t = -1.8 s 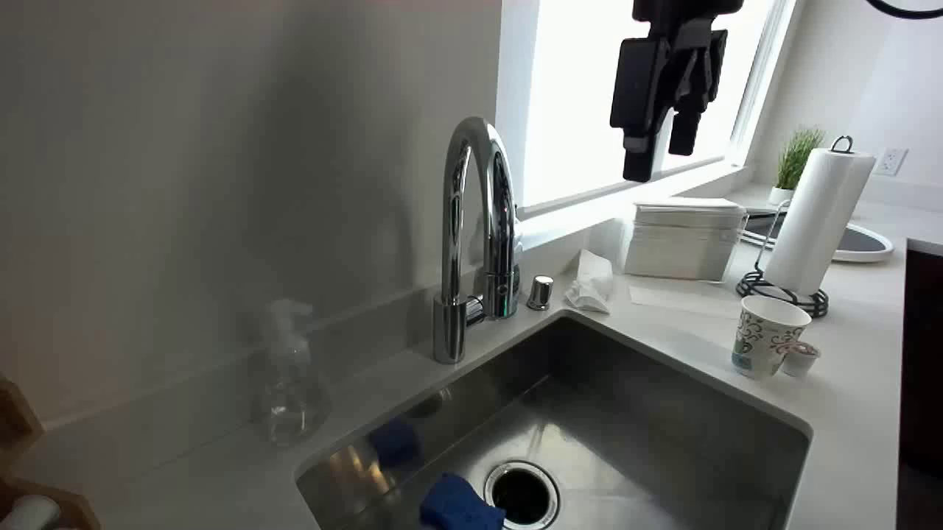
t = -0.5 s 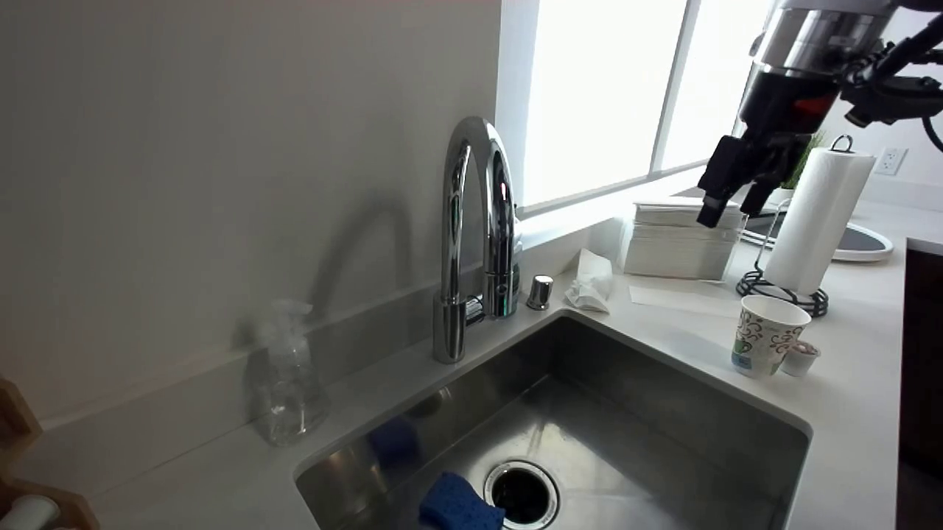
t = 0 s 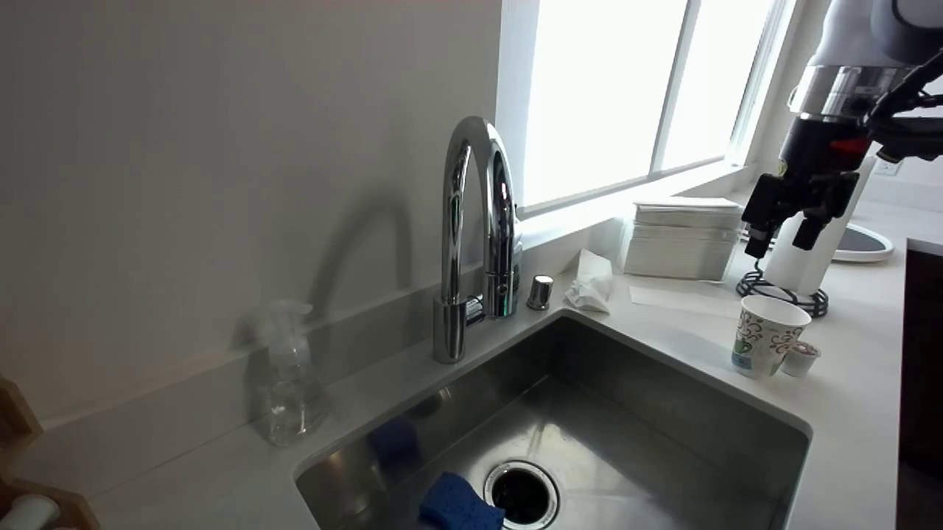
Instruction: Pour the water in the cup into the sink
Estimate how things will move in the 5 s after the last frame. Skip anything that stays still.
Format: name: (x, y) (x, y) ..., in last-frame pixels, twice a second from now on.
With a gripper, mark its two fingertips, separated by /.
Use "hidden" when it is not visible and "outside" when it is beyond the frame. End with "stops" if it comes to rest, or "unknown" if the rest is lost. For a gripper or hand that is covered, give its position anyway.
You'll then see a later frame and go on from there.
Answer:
patterned paper cup: (766, 336) (766, 336) (766, 336) (766, 336) (766, 336) (766, 336) (766, 336) (756, 326) (733, 302) (713, 275) (700, 259)
gripper: (800, 249)/(757, 258) (805, 254)/(760, 261) (824, 275)/(777, 279) (825, 290)/(783, 295) (816, 301)/(782, 307) (805, 309)/(780, 313) (790, 313)/(774, 315) (778, 313)/(776, 314) (752, 285)/(751, 285) (741, 251)/(738, 252) (722, 237)/(720, 238)

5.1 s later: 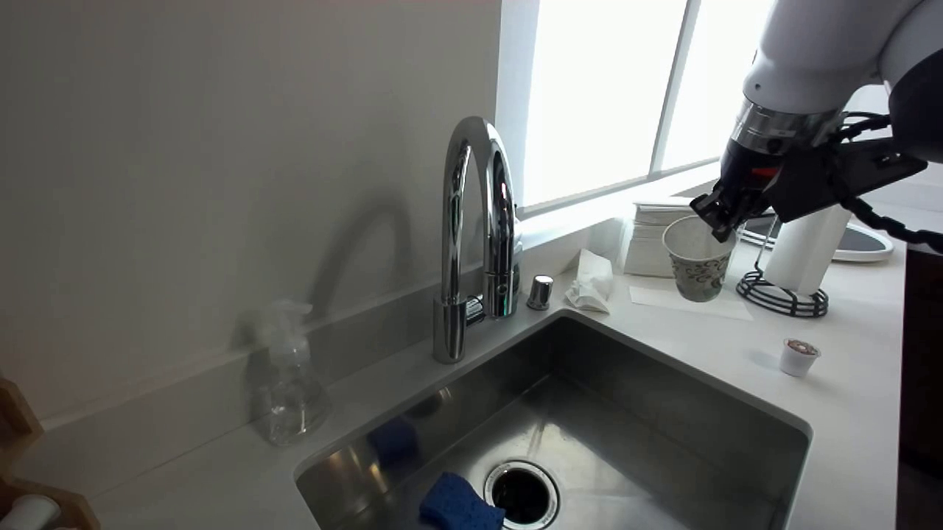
patterned paper cup: (698, 258) (694, 251) (675, 256) (658, 244) (642, 239) (641, 241) (634, 249) hidden hidden hidden hidden
chrome gooseneck faucet: (476, 233) (476, 233) (476, 233) (476, 233) (476, 233) (474, 233) (464, 233) (452, 233) (445, 233) stops
gripper: (722, 237)/(720, 238) (717, 229)/(714, 230) (693, 237)/(691, 238) (684, 232)/(682, 234) (673, 222)/(671, 224) (673, 221)/(671, 223) (668, 216)/(666, 218) (665, 211)/(664, 214) (674, 195)/(673, 197) (675, 183)/(674, 185) (662, 188)/(661, 190)

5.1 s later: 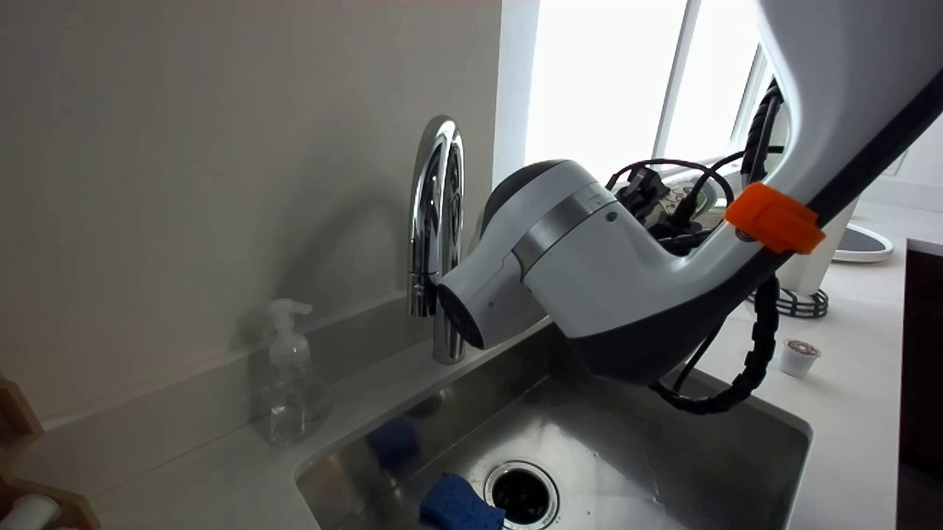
patterned paper cup: hidden hidden hidden (694, 265) (698, 272) (690, 268) (691, 276) (677, 293) (688, 288) (701, 286) (719, 294)
gripper: (660, 187)/(659, 190) (624, 212)/(623, 215) (654, 228)/(652, 230) (715, 242)/(712, 243) (728, 257)/(725, 257) (720, 264)/(717, 263) (725, 271)/(722, 271) (710, 296)/(707, 294) (702, 306)/(700, 305) (741, 281)/(738, 279) (754, 291)/(752, 290)

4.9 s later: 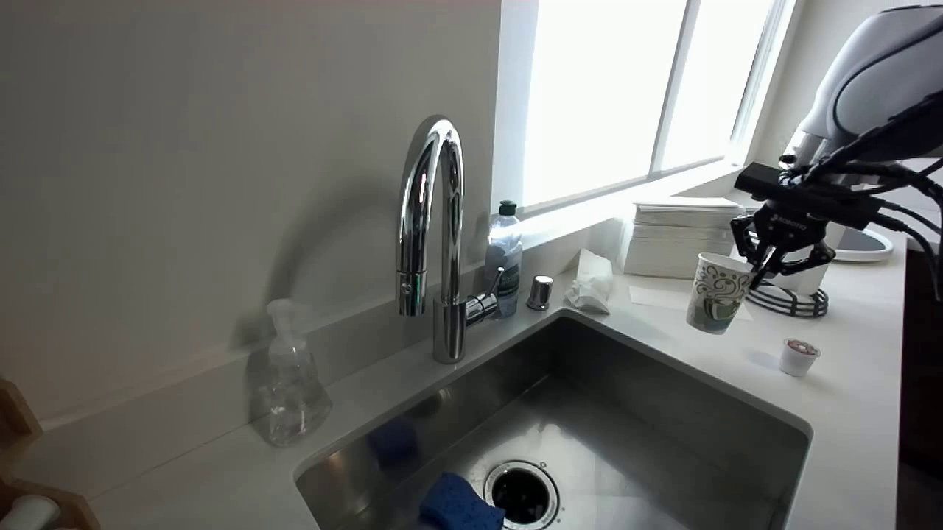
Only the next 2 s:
patterned paper cup: (719, 293) (716, 303) (713, 314) stops
gripper: (753, 289)/(751, 288) (748, 299)/(745, 298) (743, 308)/(727, 300) (759, 289)/(713, 266) (837, 253)/(757, 243)

